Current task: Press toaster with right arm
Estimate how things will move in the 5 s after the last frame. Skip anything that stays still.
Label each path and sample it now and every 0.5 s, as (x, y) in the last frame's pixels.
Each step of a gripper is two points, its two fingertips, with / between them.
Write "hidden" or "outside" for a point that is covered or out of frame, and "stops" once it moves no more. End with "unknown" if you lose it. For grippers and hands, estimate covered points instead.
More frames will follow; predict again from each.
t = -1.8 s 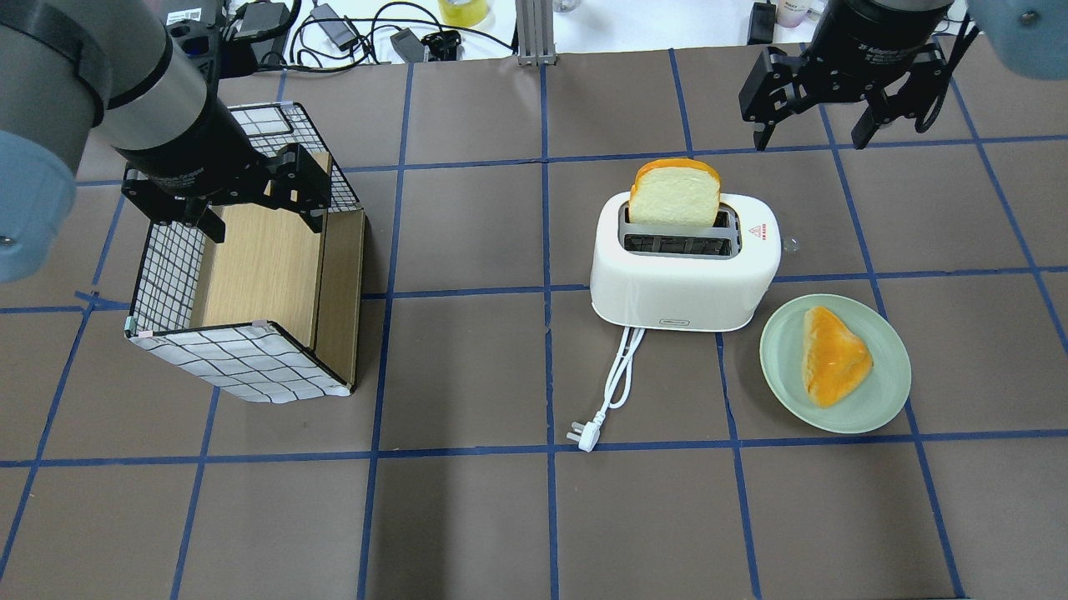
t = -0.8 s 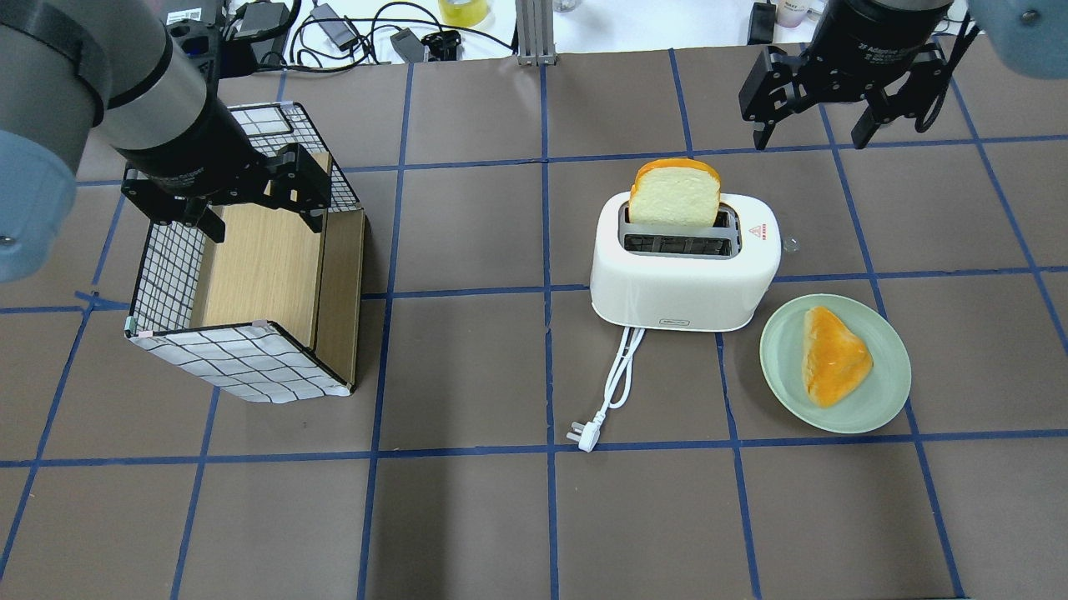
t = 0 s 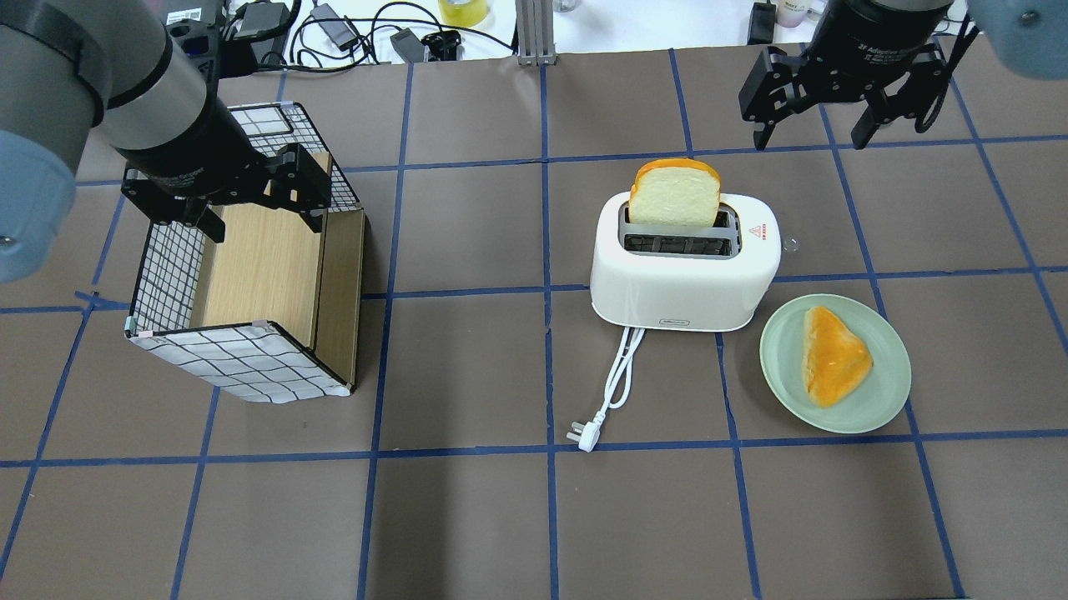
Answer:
robot's right gripper: (762, 143)/(853, 142) (809, 138)/(891, 137) (842, 158)/(866, 159) (830, 190)/(834, 190) (799, 201)/(800, 201) (808, 211)/(808, 211) (811, 226)/(811, 226) (793, 234)/(794, 234) (790, 234)/(790, 234) (787, 242)/(787, 242) (785, 246)/(785, 246)

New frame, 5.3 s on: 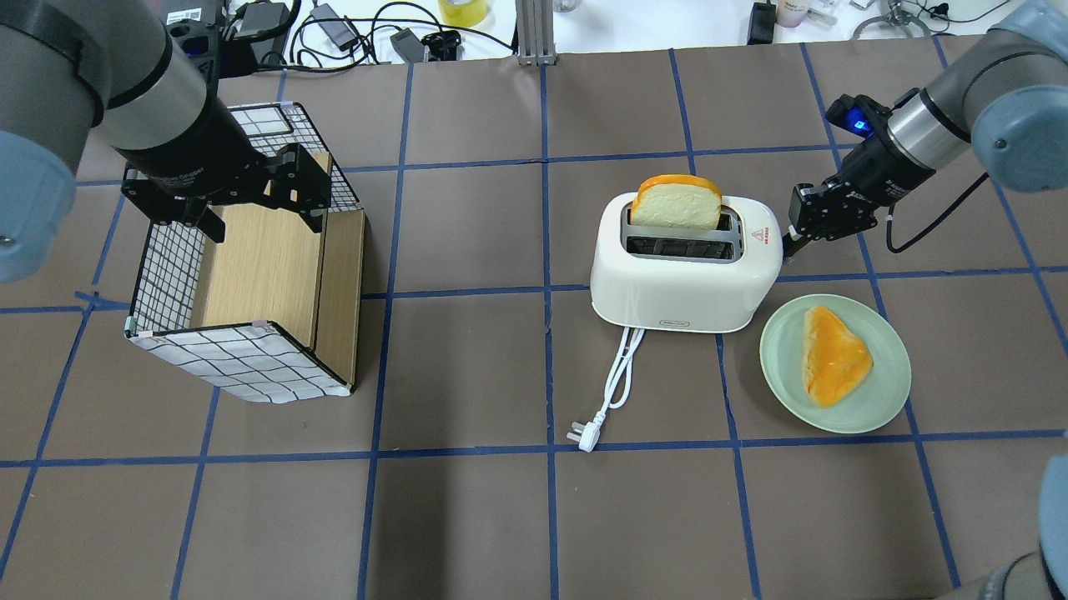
robot's right gripper: (783, 249)/(784, 249) (779, 260)/(779, 260) (775, 270)/(775, 270) (780, 265)/(781, 265) (809, 258)/(809, 258) (838, 216)/(859, 217) (852, 146)/(925, 149) (788, 116)/(871, 121) (749, 108)/(836, 110) (713, 140)/(799, 142) (707, 141)/(792, 136)

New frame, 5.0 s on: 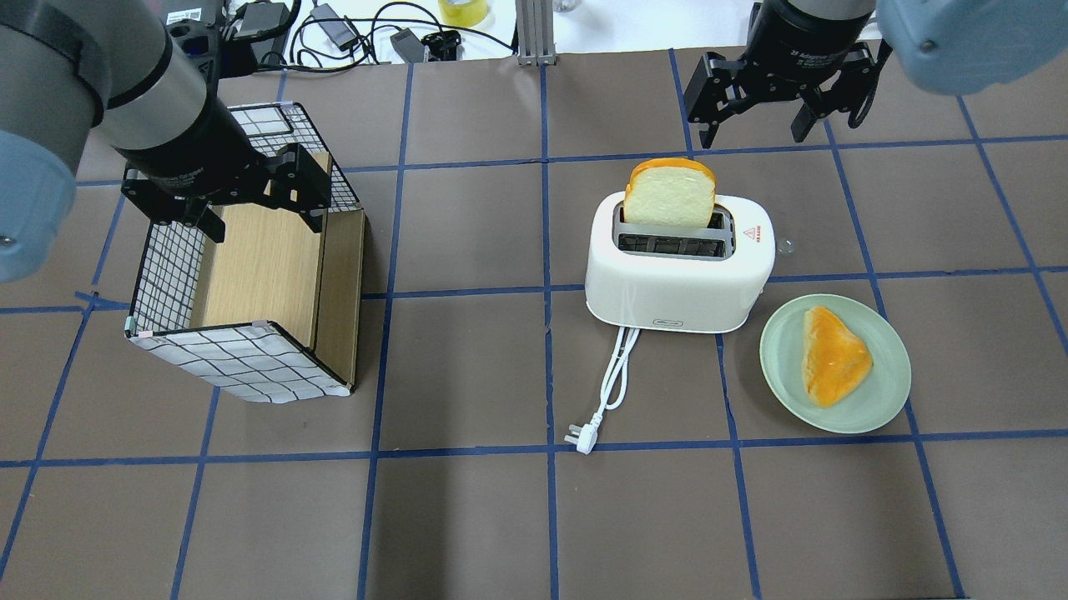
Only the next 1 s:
robot's right gripper: (708, 141)/(793, 136) (734, 134)/(821, 127) (740, 134)/(827, 126)

